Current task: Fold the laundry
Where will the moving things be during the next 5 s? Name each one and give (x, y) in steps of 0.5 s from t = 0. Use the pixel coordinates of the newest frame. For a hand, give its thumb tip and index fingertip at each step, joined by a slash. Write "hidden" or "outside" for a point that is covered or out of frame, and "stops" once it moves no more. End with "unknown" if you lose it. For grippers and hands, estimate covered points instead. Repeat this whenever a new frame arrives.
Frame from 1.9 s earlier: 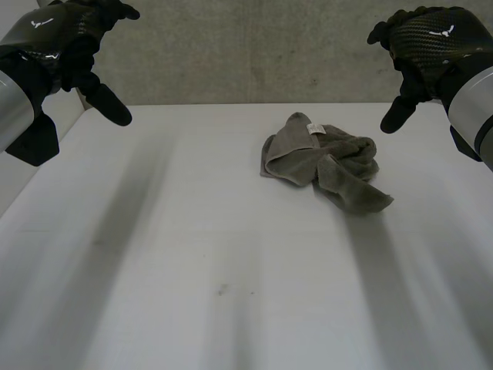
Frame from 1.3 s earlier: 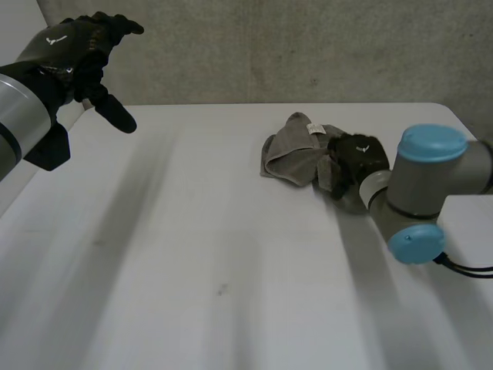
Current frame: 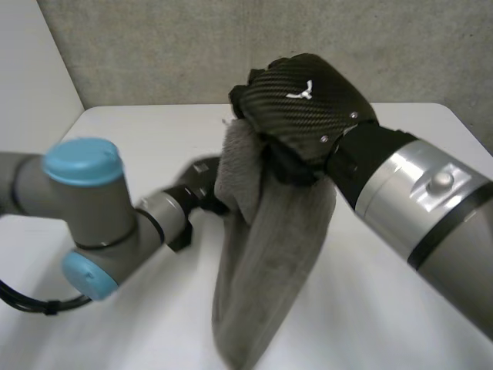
gray towel: (270, 227) (232, 193) (222, 247) (230, 239) (241, 208) (241, 203) (238, 209) (235, 223) (234, 226) stops
left robot hand: (228, 210)/(248, 173) (170, 162)/(181, 111) (196, 206)/(210, 138) (216, 228)/(231, 189) (207, 196)/(224, 171) (185, 210)/(202, 181) (162, 260)/(177, 224) (166, 227)/(184, 183) (178, 253)/(207, 220) (174, 268)/(203, 243) (160, 249)/(184, 230)
right robot hand: (273, 160)/(240, 116) (311, 125)/(286, 88) (297, 132)/(264, 93) (305, 82)/(271, 48) (315, 62)/(286, 32) (327, 135)/(298, 104) (343, 245)/(312, 212) (357, 254)/(340, 195) (357, 266)/(341, 201) stops

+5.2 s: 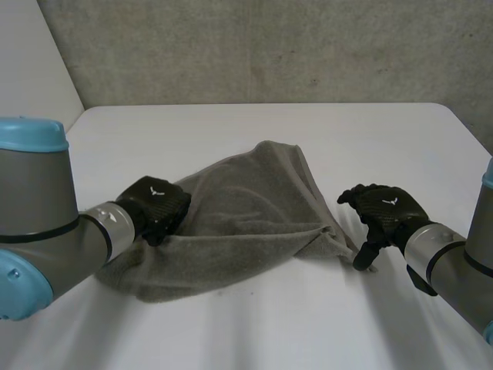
gray towel: (233, 228) (233, 227) (233, 227) (231, 217) (229, 207) (251, 182) (286, 134) (278, 127) (261, 184) (258, 227) (249, 225)
left robot hand: (155, 242)/(177, 225) (169, 248)/(190, 228) (170, 263)/(192, 241) (144, 233)/(166, 208) (117, 203)/(141, 174) (78, 133)/(99, 103) (63, 40)/(78, 20) (99, 75)/(113, 63) (111, 221)/(127, 198) (111, 234)/(130, 210) (129, 207)/(141, 186)
right robot hand: (358, 265)/(339, 201) (358, 271)/(339, 207) (358, 272)/(339, 208) (359, 250)/(343, 201) (360, 228)/(347, 194) (408, 156)/(393, 131) (469, 43)/(452, 25) (436, 60)/(421, 50) (390, 201)/(367, 177) (393, 209)/(370, 187) (365, 193)/(351, 173)

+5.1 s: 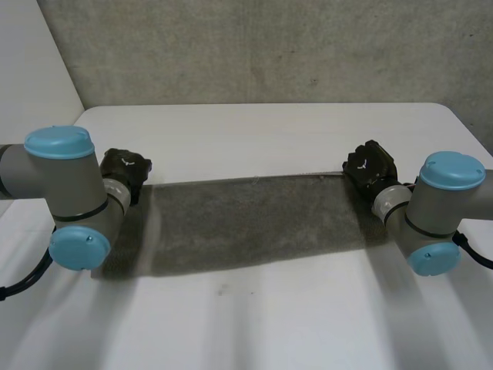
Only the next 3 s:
gray towel: (246, 223) (250, 208) (254, 192) (258, 177) (267, 203) (276, 228) (281, 226)
left robot hand: (134, 201)/(144, 181) (123, 206)/(134, 186) (112, 211)/(123, 191) (102, 216)/(112, 196) (86, 247)/(104, 224) (71, 279)/(96, 253) (123, 216)/(139, 196)
right robot hand: (357, 190)/(346, 170) (367, 202)/(359, 178) (377, 214)/(373, 185) (387, 226)/(386, 192) (433, 226)/(422, 198) (479, 226)/(457, 205) (437, 201)/(422, 179)

